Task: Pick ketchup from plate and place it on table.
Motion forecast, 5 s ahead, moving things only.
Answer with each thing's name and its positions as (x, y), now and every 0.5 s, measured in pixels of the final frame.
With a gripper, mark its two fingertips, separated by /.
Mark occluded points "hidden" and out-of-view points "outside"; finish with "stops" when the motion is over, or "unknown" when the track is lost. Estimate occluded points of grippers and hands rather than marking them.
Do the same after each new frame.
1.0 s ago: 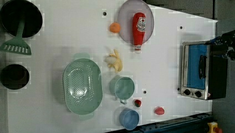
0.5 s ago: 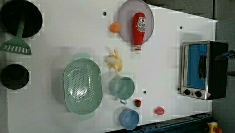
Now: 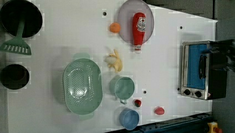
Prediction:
red ketchup bottle: (139, 30) (139, 30) (139, 30) (139, 30) (140, 29) (140, 27) (142, 25) (155, 25) (180, 28) (184, 49) (165, 71)
black robot gripper: (202, 52)/(212, 67) (168, 50)/(180, 58) (152, 43)/(164, 48) (141, 37)/(153, 40) (134, 32)/(145, 33) (132, 29)/(143, 30) (134, 27)/(144, 29) (147, 26)/(157, 28) (171, 28)/(181, 30) (175, 49)/(186, 51) (157, 71)/(167, 72)

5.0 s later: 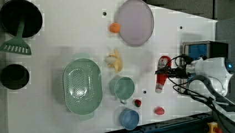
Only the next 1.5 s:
red ketchup bottle: (163, 73) (155, 72) (151, 75) (151, 75)
black robot gripper: (155, 72)/(165, 74) (149, 71)/(159, 74) (158, 67)/(169, 73) (193, 50)/(203, 63)

